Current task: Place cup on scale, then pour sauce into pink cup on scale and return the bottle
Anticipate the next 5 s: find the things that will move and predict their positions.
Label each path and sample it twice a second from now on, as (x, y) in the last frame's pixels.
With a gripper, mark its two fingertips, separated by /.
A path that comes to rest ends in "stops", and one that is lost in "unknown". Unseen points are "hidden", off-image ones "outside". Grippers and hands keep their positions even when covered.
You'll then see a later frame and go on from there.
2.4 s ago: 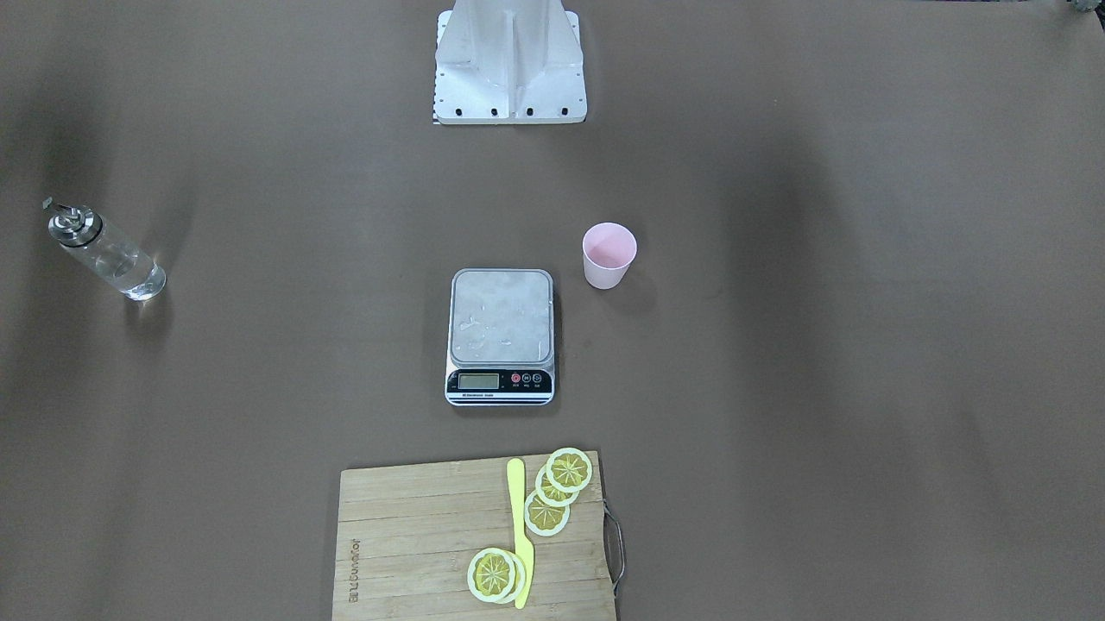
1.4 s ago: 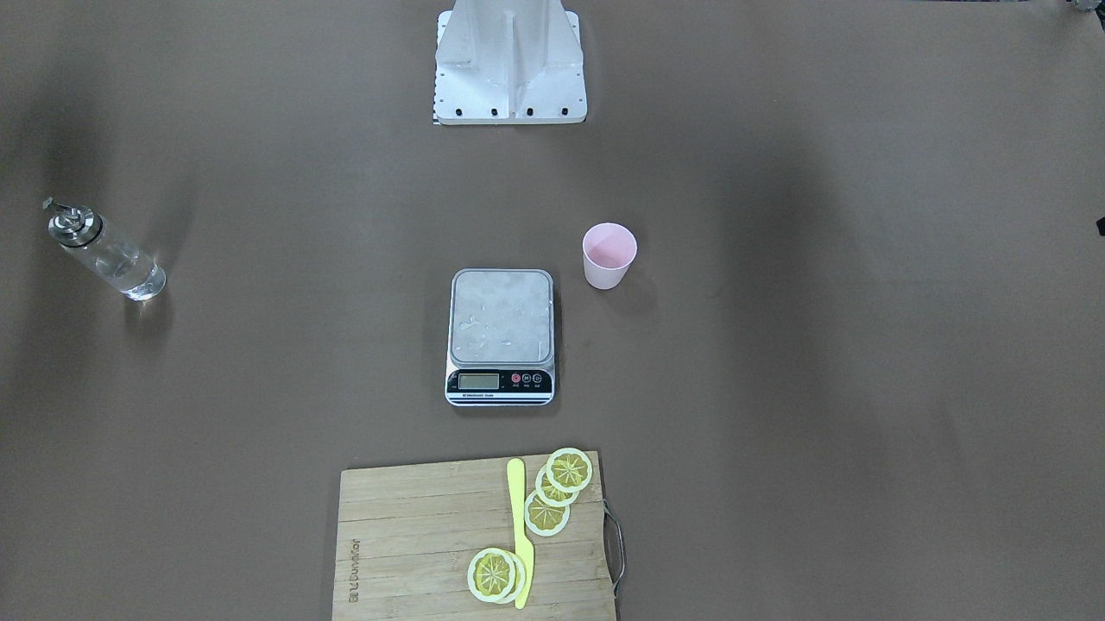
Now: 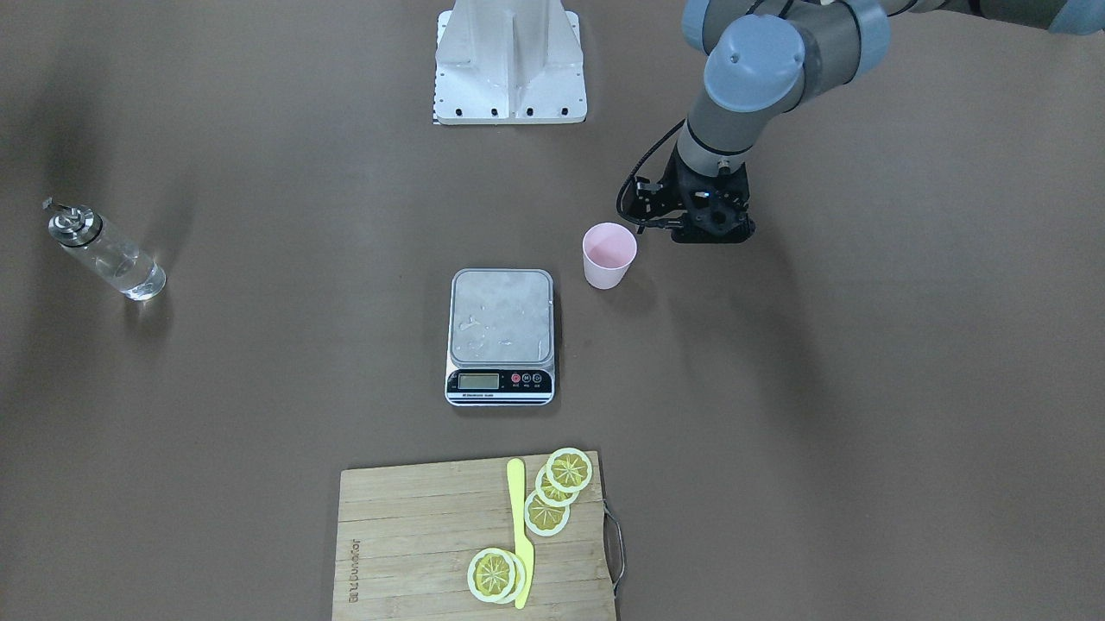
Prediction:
pink cup: (608, 255) (607, 256) (604, 257) (575, 264) (547, 271) (511, 285) (512, 297) (512, 308) stops
robot's left gripper: (702, 228)/(643, 228) (678, 228)/(622, 228) (668, 240)/(618, 240) (643, 244)/(636, 244) (606, 244)/(603, 244) (543, 272)/(541, 272) (538, 293)/(528, 294) (565, 288)/(508, 291) (642, 254)/(569, 254) (698, 263)/(626, 268) (783, 279)/(711, 283)

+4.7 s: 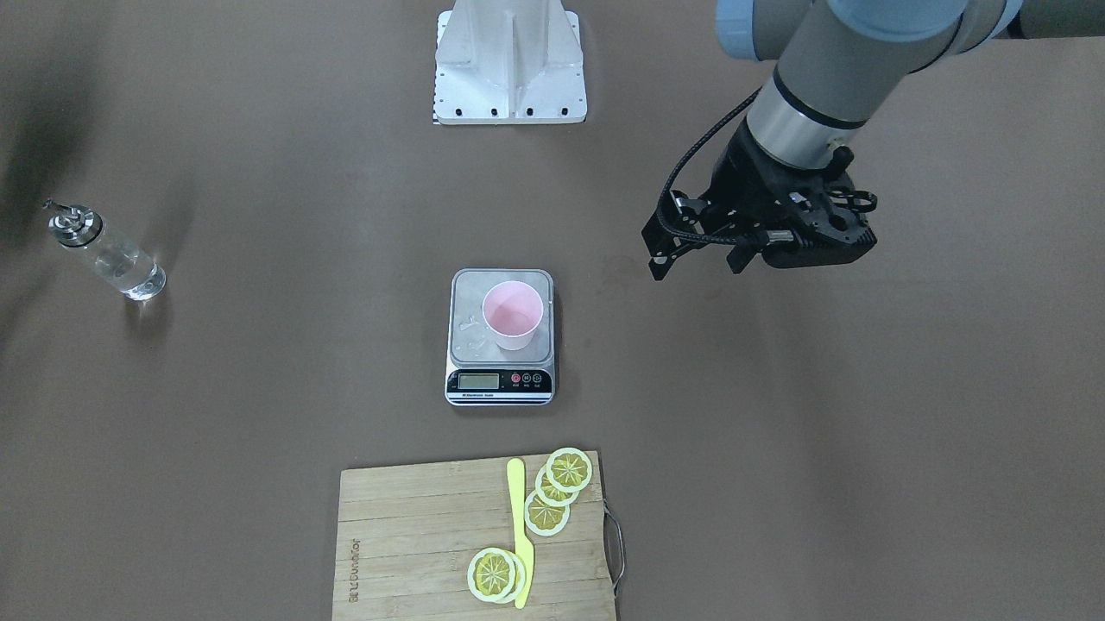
robot's left gripper: (730, 268)/(658, 273) (809, 286)/(737, 290) (834, 289)/(762, 296) (839, 291)/(766, 298) (844, 291)/(771, 299) (848, 289)/(774, 297) (845, 282)/(770, 291) stops
robot's right gripper: outside (1, 213)/outside (6, 208)/outside (8, 195)/outside outside outside outside (19, 167)/outside (81, 197)/(38, 242) (113, 217)/(70, 262) (125, 233)/(81, 279)

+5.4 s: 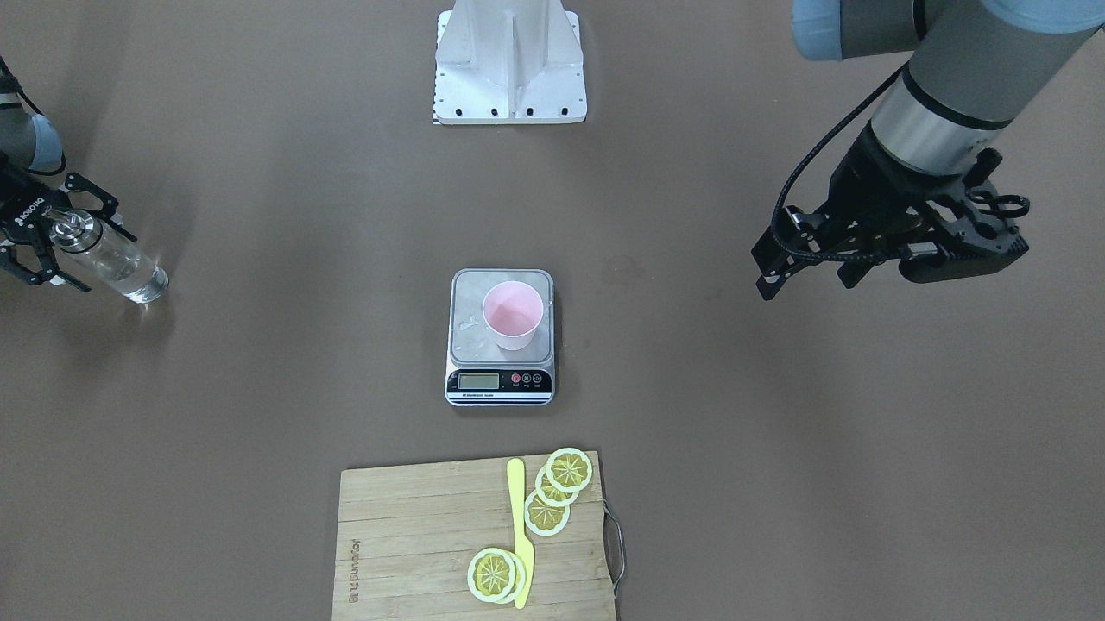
clear glass bottle with metal spout: (110, 257) (109, 258) (107, 259) (117, 261) (129, 289) (135, 315) (151, 324) (230, 292) (309, 261) (332, 260) (355, 260)
robot's left gripper: (842, 282)/(766, 292) (843, 281)/(768, 291) (843, 281)/(767, 290) (843, 281)/(767, 291) (843, 281)/(767, 291) (844, 284)/(769, 294) (846, 288)/(771, 298) (852, 291)/(777, 302) (879, 298)/(803, 308) (902, 302)/(825, 310) (939, 306)/(860, 311)
robot's right gripper: (134, 244)/(89, 289) (143, 251)/(99, 296) (145, 251)/(105, 293) (154, 257)/(123, 292) (171, 284)/(136, 320) (181, 321)/(138, 355) (180, 331)/(129, 361) (241, 291)/(186, 311) (332, 278)/(285, 294) (354, 260)/(312, 274) (363, 262)/(326, 276)

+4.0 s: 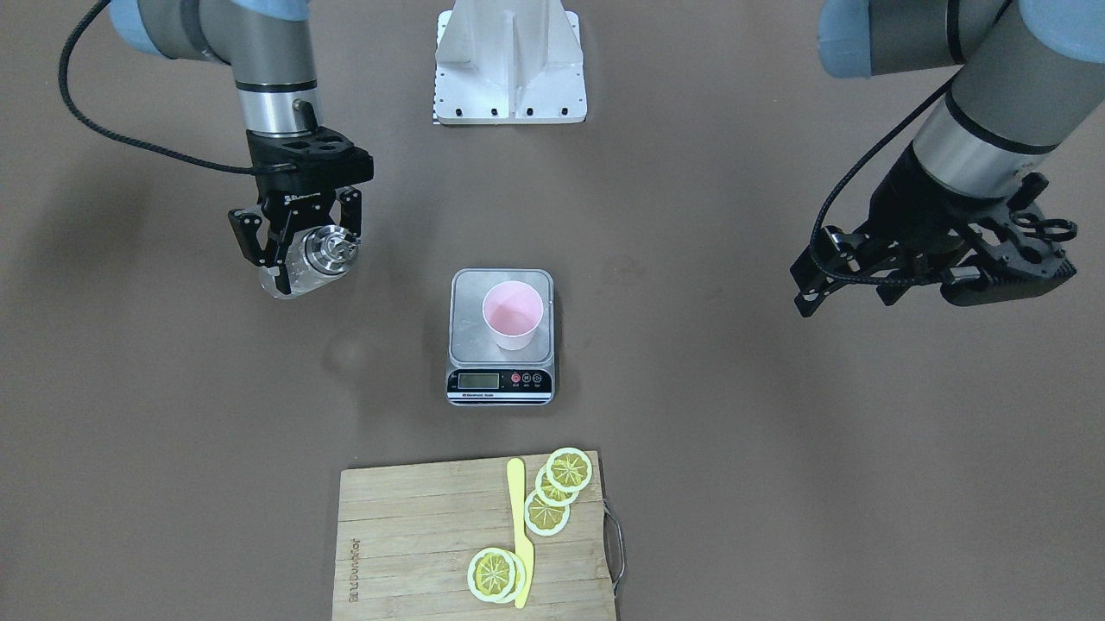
clear glass bottle with metal spout: (311, 260) (333, 260) (355, 260) (368, 264) (371, 270) (375, 276) (376, 281) (376, 285) (376, 289) (370, 291) (355, 288)
robot's left gripper: (880, 299)/(803, 308) (902, 302)/(826, 310) (939, 306)/(861, 311) stops
robot's right gripper: (333, 278)/(286, 294) (354, 260)/(313, 274) (363, 262)/(327, 277) (386, 280)/(354, 296) (399, 297)/(371, 315) (384, 292)/(362, 313) (382, 290)/(364, 313) (394, 303)/(379, 327) (378, 300)/(367, 325) (371, 297)/(362, 323) (368, 298)/(361, 324)

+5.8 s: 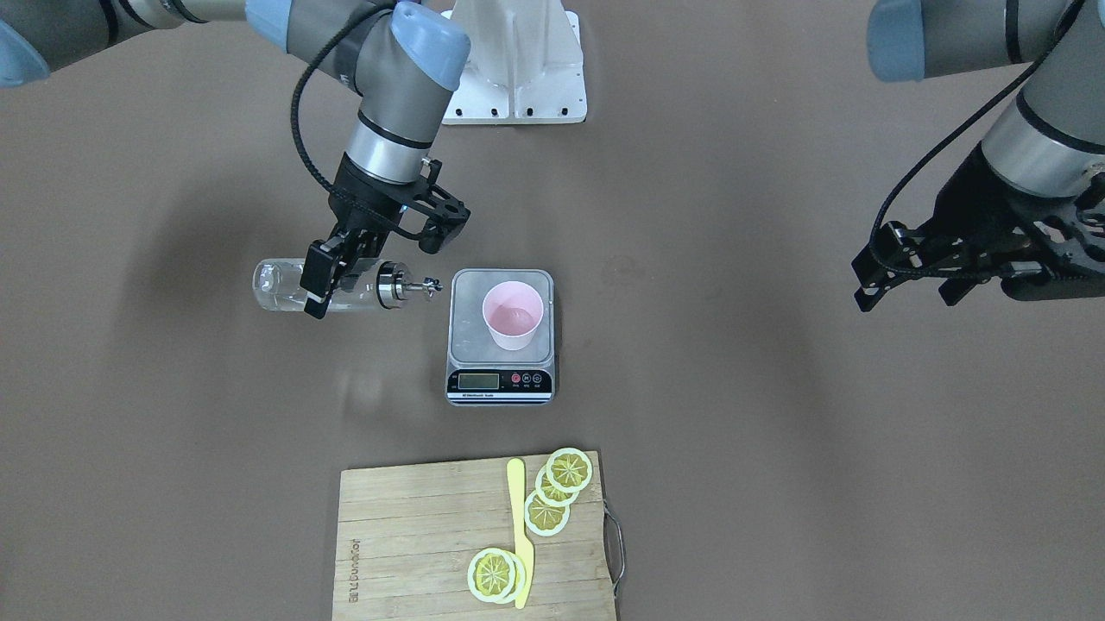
clear glass bottle with metal spout: (331, 285) (245, 296) (159, 308) (97, 317) (58, 323) (19, 329) (18, 326) (16, 322) stops
robot's right gripper: (341, 295)/(314, 316) (277, 312)/(232, 335) (196, 319)/(139, 342) (130, 340)/(71, 362) (73, 340)/(20, 365) (52, 334)/(1, 359) (47, 331)/outside (45, 326)/outside (55, 303)/outside (8, 261)/outside outside

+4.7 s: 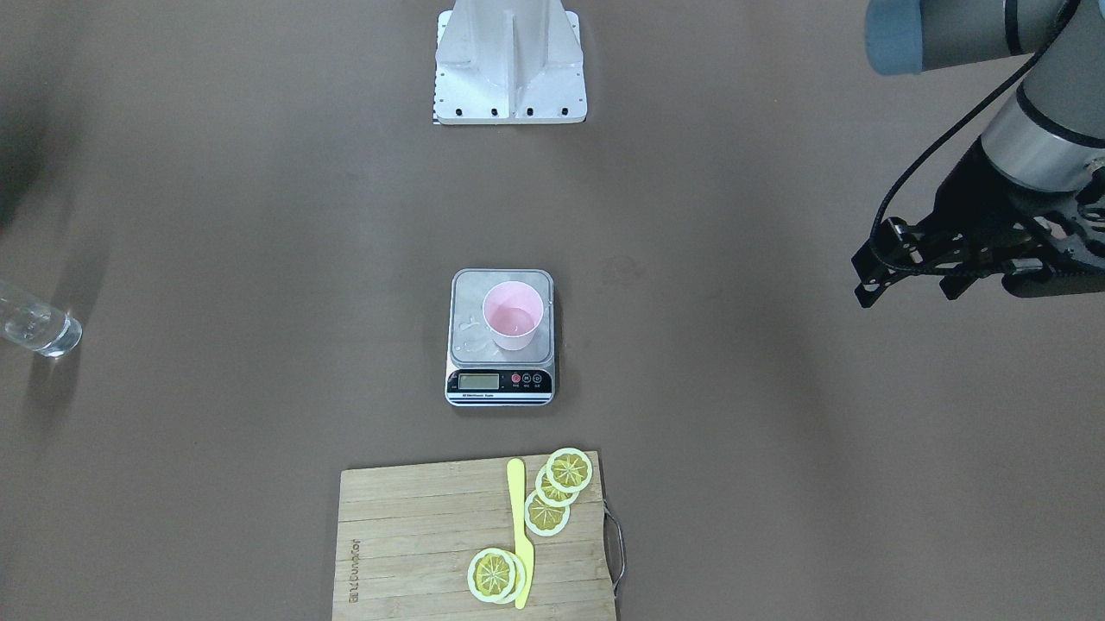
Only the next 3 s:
robot's left gripper: (944, 293)/(864, 299) (949, 288)/(869, 294) (1075, 304)/(987, 303) outside outside stops

